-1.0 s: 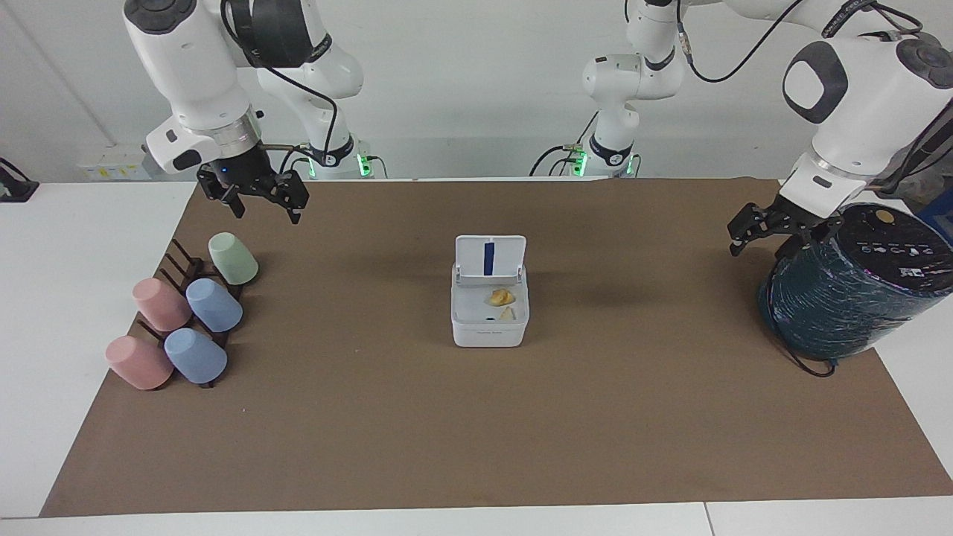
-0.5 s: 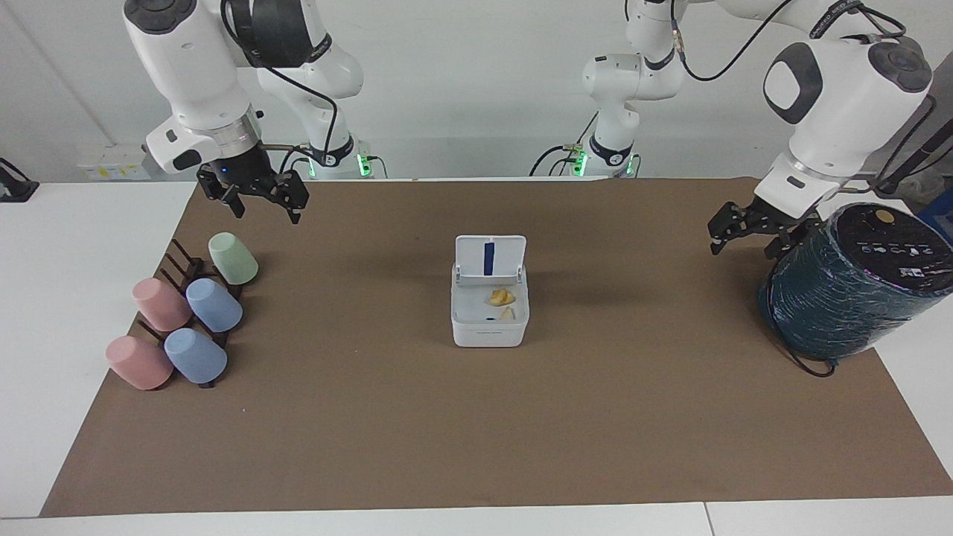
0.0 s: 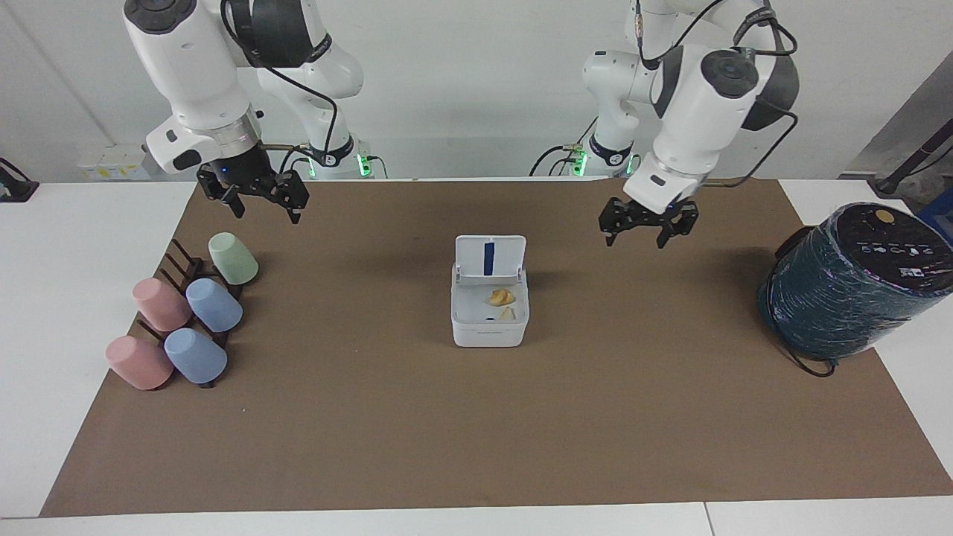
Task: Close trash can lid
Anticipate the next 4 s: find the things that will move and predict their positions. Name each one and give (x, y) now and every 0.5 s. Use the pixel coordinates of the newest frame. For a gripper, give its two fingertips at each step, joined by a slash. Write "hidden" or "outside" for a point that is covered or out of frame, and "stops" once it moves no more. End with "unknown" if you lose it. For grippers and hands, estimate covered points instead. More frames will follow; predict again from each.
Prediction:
white trash can lid: (490, 258) (490, 258) (490, 260) (488, 273) (488, 290) stops
robot's left gripper: (612, 243)/(659, 244) (530, 228)/(559, 230) (498, 240)/(516, 242) (509, 275)/(513, 275) (498, 304)/(502, 304) (495, 309)/(498, 309) (535, 301)/(543, 300) (655, 273)/(670, 272) (704, 242)/(752, 237)

